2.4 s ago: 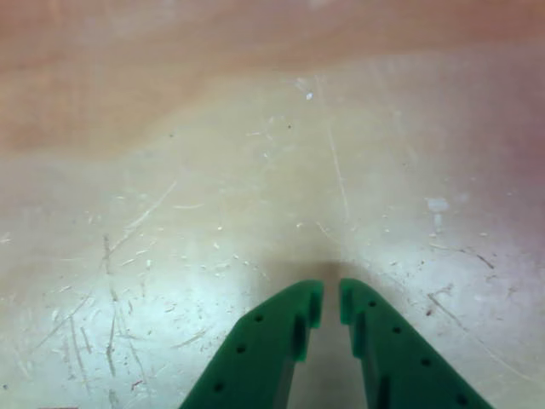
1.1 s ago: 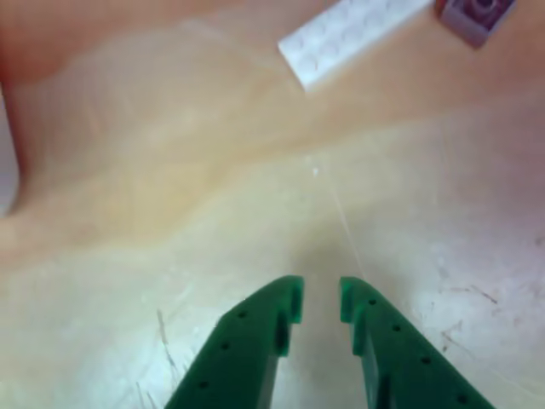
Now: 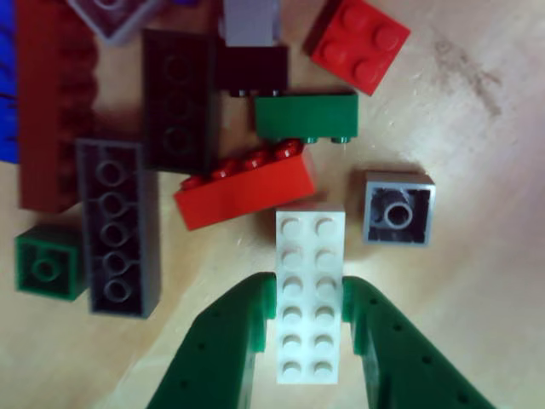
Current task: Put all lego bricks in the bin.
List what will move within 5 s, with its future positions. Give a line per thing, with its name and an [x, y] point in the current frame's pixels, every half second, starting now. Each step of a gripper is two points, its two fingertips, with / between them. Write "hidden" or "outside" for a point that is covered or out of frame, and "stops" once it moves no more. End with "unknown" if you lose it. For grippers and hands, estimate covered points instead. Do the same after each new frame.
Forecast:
white 2x6 lego plate: [309, 296] [308, 243] [129, 328] hidden hidden hidden [311, 234] [267, 292] hidden hidden hidden
dark gray 2x6 lego brick: [118, 228] hidden [281, 140] [289, 202] [303, 306] [309, 348] [316, 355] [295, 171] hidden hidden hidden
green 2x2 lego brick: [50, 263] hidden [221, 149] hidden hidden hidden [525, 296] [435, 317] [254, 238] [236, 249] [266, 273]
brown 2x6 lego brick: [53, 98] hidden [277, 44] [249, 83] [202, 147] [325, 100] hidden [541, 30] hidden hidden hidden
blue 2x2 lego brick: [2, 130] hidden [233, 44] [181, 69] [94, 109] [236, 63] hidden [504, 2] hidden hidden hidden
red 2x4 lego brick: [245, 186] hidden [385, 139] [396, 175] [414, 234] [486, 177] hidden hidden hidden hidden hidden
gray 2x2 lego brick: [399, 209] hidden [475, 191] [494, 226] [524, 285] hidden hidden hidden hidden hidden hidden
green 1x3 lego brick: [307, 118] hidden [439, 109] [455, 139] [481, 190] hidden hidden hidden hidden hidden hidden
red 2x2 lego brick: [360, 45] hidden [490, 74] [505, 94] [530, 127] hidden hidden hidden hidden hidden hidden
black 1x2 lego brick: [253, 70] hidden [417, 66] [429, 93] [448, 136] hidden hidden hidden hidden hidden hidden
dark green 2x4 lego brick: [179, 102] hidden [362, 68] [368, 90] [379, 127] [465, 89] hidden hidden hidden hidden hidden
light gray 2x4 lego brick: [250, 2] hidden [441, 15] [458, 27] [487, 47] hidden hidden hidden hidden hidden hidden
blue 2x4 lego plate: hidden hidden [494, 2] [509, 17] [533, 41] hidden hidden hidden hidden hidden hidden
blue 2x4 lego brick: [0, 38] hidden [255, 0] [235, 14] [200, 37] [330, 20] hidden hidden hidden hidden hidden
green two-finger gripper: [270, 274]/[347, 279] [221, 274]/[346, 280] [189, 274]/[346, 279] [207, 275]/[347, 279] [251, 275]/[348, 279] [269, 276]/[349, 279] [203, 276]/[347, 279] [100, 286]/[346, 279] [177, 276]/[346, 279] [196, 273]/[346, 279] [202, 273]/[346, 279]

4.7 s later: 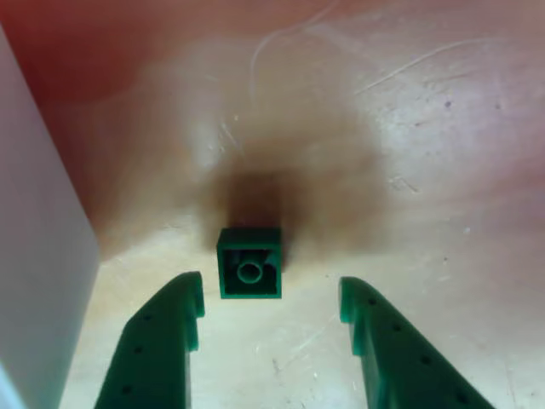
white 2x6 lego plate: hidden hidden [10, 297] [198, 251] hidden hidden hidden hidden hidden hidden [375, 311]
dark gray 2x6 lego brick: hidden hidden hidden [295, 60] hidden hidden hidden hidden hidden hidden [368, 171]
green 2x2 lego brick: [250, 263] [274, 278] [307, 284] [307, 273] hidden hidden hidden [240, 406] hidden hidden [361, 239]
brown 2x6 lego brick: hidden hidden hidden hidden hidden [347, 228] [359, 197] [360, 180] [296, 260] [309, 282] [309, 284]
blue 2x2 lego brick: hidden hidden hidden hidden hidden [285, 224] [293, 182] [277, 153] [110, 200] [96, 208] hidden
red 2x4 lego brick: hidden hidden [504, 62] hidden hidden [492, 235] [502, 205] [509, 191] [495, 284] [486, 306] hidden
green 1x3 lego brick: hidden hidden [542, 30] hidden hidden [515, 189] [520, 156] [525, 136] [526, 198] [517, 219] hidden
red 2x2 lego brick: hidden hidden hidden hidden hidden [534, 142] [538, 112] [542, 85] hidden hidden hidden
black 1x2 lego brick: hidden hidden hidden hidden hidden [478, 167] [489, 132] [499, 108] [498, 153] [487, 173] hidden
dark green 2x4 lego brick: hidden hidden [485, 2] hidden hidden [434, 178] [445, 142] [451, 118] [419, 166] [407, 184] hidden
light gray 2x4 lego brick: hidden hidden hidden hidden hidden [469, 113] [482, 77] [496, 48] [510, 59] [503, 76] hidden
blue 2x4 lego plate: hidden hidden hidden hidden hidden [507, 70] [520, 42] [531, 17] hidden hidden hidden
blue 2x4 lego brick: hidden hidden hidden hidden hidden [327, 164] [339, 124] [327, 89] [165, 84] [155, 94] hidden
green two-finger gripper: [195, 273]/[346, 279] [205, 273]/[346, 279] [267, 274]/[347, 279] [256, 274]/[345, 279] [195, 276]/[345, 279] [155, 277]/[346, 279] [188, 276]/[346, 279] [216, 275]/[346, 279] [209, 274]/[346, 279] [265, 274]/[348, 279] [269, 276]/[348, 280]

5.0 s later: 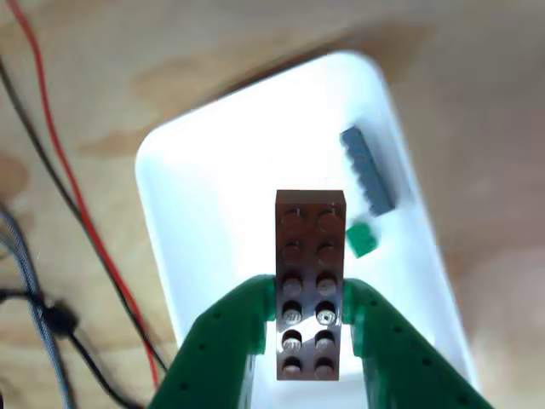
dark gray 2x6 lego brick: [368, 171] hidden hidden hidden hidden [169, 379] hidden hidden hidden hidden hidden
blue 2x2 lego brick: hidden hidden hidden [306, 225] [307, 246] [309, 267] hidden hidden hidden hidden hidden
red 2x4 lego brick: hidden hidden hidden hidden hidden hidden hidden hidden hidden [273, 324] [227, 362]
gray 2x2 lego brick: hidden hidden hidden hidden hidden hidden hidden hidden hidden [353, 348] [309, 379]
green 1x3 lego brick: hidden hidden hidden hidden hidden hidden hidden hidden [375, 404] [333, 279] [282, 316]
red 2x2 lego brick: hidden hidden hidden hidden hidden hidden hidden hidden [470, 382] [389, 220] [335, 255]
black 1x2 lego brick: hidden hidden hidden hidden hidden hidden hidden hidden hidden [335, 304] [261, 280]
dark green 2x4 lego brick: hidden hidden hidden [536, 383] hidden hidden hidden hidden [330, 302] [303, 225] [226, 211]
light gray 2x4 lego brick: hidden hidden hidden hidden hidden hidden hidden hidden [416, 283] [371, 209] [287, 173]
blue 2x4 lego plate: hidden hidden hidden hidden hidden hidden hidden hidden [479, 276] [434, 188] [350, 143]
blue 2x4 lego brick: hidden hidden hidden [436, 191] [451, 258] [465, 325] [380, 294] [270, 239] [160, 184] [102, 106] [32, 73]
green two-finger gripper: [269, 276]/[348, 280] [248, 275]/[347, 280] [227, 274]/[347, 279] [205, 273]/[346, 279] [234, 274]/[347, 279] [263, 275]/[347, 279] [242, 275]/[347, 279] [208, 274]/[347, 279] [174, 273]/[347, 279] [167, 276]/[346, 280] [156, 277]/[346, 279]

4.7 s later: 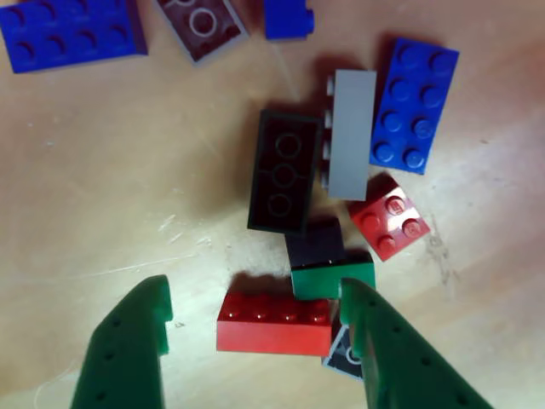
white 2x6 lego plate: hidden hidden hidden hidden hidden hidden hidden hidden [288, 269] [242, 299] [208, 331]
dark gray 2x6 lego brick: hidden hidden hidden hidden hidden hidden hidden hidden [279, 120] [195, 149] hidden
green 2x2 lego brick: hidden hidden hidden hidden hidden hidden hidden hidden [275, 195] [210, 224] [173, 263]
brown 2x6 lego brick: hidden hidden hidden hidden hidden hidden hidden hidden [187, 297] [144, 340] hidden
blue 2x2 lego brick: hidden hidden hidden hidden hidden hidden hidden hidden [218, 274] [164, 323] hidden
red 2x4 lego brick: [273, 324] [196, 388] hidden [204, 389] [195, 233] [266, 244] [256, 276] [273, 292] [275, 296] [194, 301] [158, 330]
gray 2x2 lego brick: [353, 348] [279, 400] hidden [298, 406] [289, 251] [361, 270] hidden hidden hidden hidden hidden
green 1x3 lego brick: [333, 279] [248, 341] [228, 399] [281, 351] [257, 189] [335, 195] [342, 228] [349, 243] hidden hidden hidden
red 2x2 lego brick: [389, 220] [298, 279] [286, 332] [338, 307] [327, 140] [416, 140] [436, 182] [425, 192] hidden hidden hidden
black 1x2 lego brick: [314, 243] [226, 305] [209, 354] [253, 305] [236, 144] [313, 147] [330, 172] [323, 188] hidden hidden hidden
dark green 2x4 lego brick: [284, 172] [187, 237] [192, 239] [333, 176] [328, 2] [434, 0] [456, 10] [429, 37] hidden hidden hidden
light gray 2x4 lego brick: [350, 135] [244, 199] [250, 223] [376, 134] hidden hidden hidden [502, 2] hidden hidden hidden
blue 2x4 lego plate: [413, 106] [308, 168] [320, 201] [421, 96] hidden hidden hidden hidden hidden hidden hidden
blue 2x4 lego brick: [72, 30] [4, 102] [0, 115] [26, 78] hidden hidden hidden hidden hidden hidden hidden
green two-finger gripper: [162, 277]/[346, 280] [152, 278]/[346, 279] [165, 277]/[346, 279] [316, 280]/[346, 279] [107, 285]/[346, 280] [104, 285]/[346, 280] [176, 275]/[346, 280] [195, 275]/[350, 280] [201, 274]/[350, 280] [114, 285]/[347, 279] [140, 284]/[346, 279]

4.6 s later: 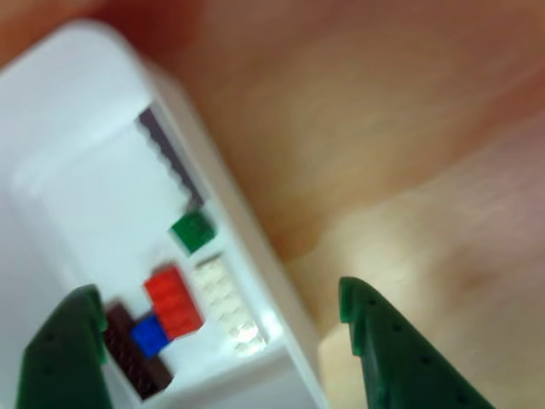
white 2x6 lego plate: [230, 306] [202, 337] [174, 369] [146, 400] [181, 354] [201, 325] hidden hidden [155, 349] [276, 273] hidden
dark gray 2x6 lego brick: [174, 157] hidden hidden hidden hidden [163, 183] hidden hidden [131, 191] [258, 88] hidden
green 2x2 lego brick: [193, 231] [167, 271] [142, 312] [116, 352] [153, 291] [175, 255] hidden hidden [133, 271] [255, 181] hidden
brown 2x6 lego brick: [134, 351] hidden hidden hidden hidden [106, 362] hidden hidden [40, 380] [149, 302] hidden
blue 2x2 lego brick: [151, 335] hidden hidden hidden hidden [130, 344] hidden hidden [71, 368] [183, 287] hidden
red 2x4 lego brick: [174, 302] [154, 337] [133, 372] [113, 407] [135, 350] [148, 315] hidden hidden [100, 334] [213, 251] hidden
gray 2x2 lego brick: hidden hidden hidden [309, 306] [210, 362] [150, 395] hidden hidden hidden [204, 347] hidden
green 1x3 lego brick: hidden hidden hidden [485, 174] hidden hidden [249, 280] [276, 307] [297, 316] [314, 284] hidden
red 2x2 lego brick: hidden hidden hidden [517, 136] hidden hidden [324, 230] [409, 232] [543, 211] hidden [232, 256]
black 1x2 lego brick: hidden hidden hidden [466, 147] hidden hidden [245, 222] [357, 217] [525, 189] hidden [175, 233]
dark green 2x4 lego brick: hidden hidden hidden [488, 58] hidden hidden [314, 98] [399, 132] [541, 124] hidden [189, 133]
light gray 2x4 lego brick: hidden hidden hidden [513, 24] hidden hidden [362, 56] [437, 99] hidden hidden [221, 83]
blue 2x4 lego plate: hidden hidden hidden [526, 0] hidden hidden [411, 31] [471, 78] hidden hidden [267, 44]
blue 2x4 lego brick: hidden hidden hidden [295, 62] [379, 29] [429, 9] [36, 11] [174, 65] [373, 72] hidden hidden
green two-finger gripper: [92, 287]/[346, 279] [152, 283]/[346, 279] [211, 279]/[346, 279] [271, 275]/[347, 279] [187, 278]/[346, 279] [148, 277]/[346, 279] [174, 274]/[346, 278] [213, 274]/[347, 279] [212, 276]/[347, 279] [118, 283]/[345, 279] [137, 279]/[346, 279]

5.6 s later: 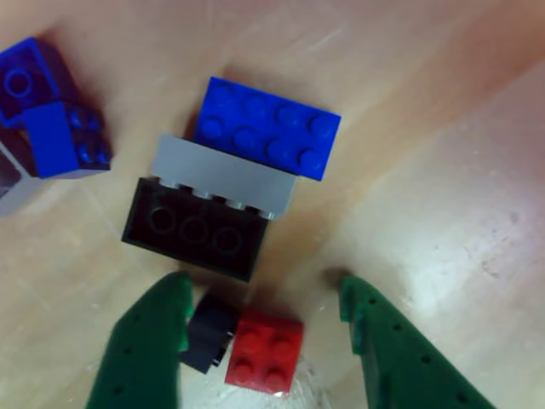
white 2x6 lego plate: hidden hidden hidden [162, 407] [324, 254] hidden hidden hidden hidden hidden [280, 291]
dark gray 2x6 lego brick: hidden hidden hidden [131, 292] [343, 83] hidden hidden hidden hidden hidden [318, 131]
green 2x2 lego brick: hidden hidden hidden [142, 371] [324, 167] hidden hidden hidden hidden hidden [290, 205]
brown 2x6 lego brick: hidden hidden hidden hidden [214, 237] hidden hidden hidden hidden hidden [155, 285]
blue 2x2 lego brick: hidden hidden hidden hidden [251, 223] hidden hidden hidden hidden hidden [190, 275]
red 2x4 lego brick: hidden hidden hidden [118, 407] [266, 222] hidden hidden hidden hidden hidden [230, 250]
gray 2x2 lego brick: hidden hidden hidden hidden [255, 298] hidden hidden hidden hidden hidden [186, 334]
green 1x3 lego brick: hidden hidden hidden hidden [390, 248] hidden hidden hidden hidden hidden [312, 322]
red 2x2 lego brick: [265, 353] [302, 335] [287, 301] [305, 303] [297, 285] hidden hidden hidden hidden hidden [244, 362]
black 1x2 lego brick: [207, 334] [245, 312] [243, 252] hidden hidden [459, 178] [279, 221] [205, 314] [271, 305] [317, 284] [314, 285]
dark green 2x4 lego brick: [195, 229] [237, 199] [301, 147] [502, 151] hidden [436, 107] [253, 137] [163, 221] [209, 188] [244, 180] hidden
light gray 2x4 lego brick: [224, 176] [272, 147] [260, 90] hidden hidden [469, 78] [293, 105] [206, 180] [247, 146] [279, 138] hidden
blue 2x4 lego plate: [267, 129] [319, 104] [310, 47] hidden hidden [495, 49] [332, 90] [252, 159] [287, 124] [317, 117] hidden
blue 2x4 lego brick: hidden hidden hidden [376, 127] hidden [209, 57] [21, 35] hidden hidden [0, 117] hidden
green two-finger gripper: [185, 273]/[346, 278] [159, 275]/[347, 279] [224, 274]/[346, 278] [262, 276]/[348, 279] [169, 278]/[345, 279] [138, 278]/[346, 278] [148, 276]/[345, 278] [158, 275]/[346, 277] [237, 273]/[347, 278] [288, 276]/[347, 279] [273, 277]/[345, 280]

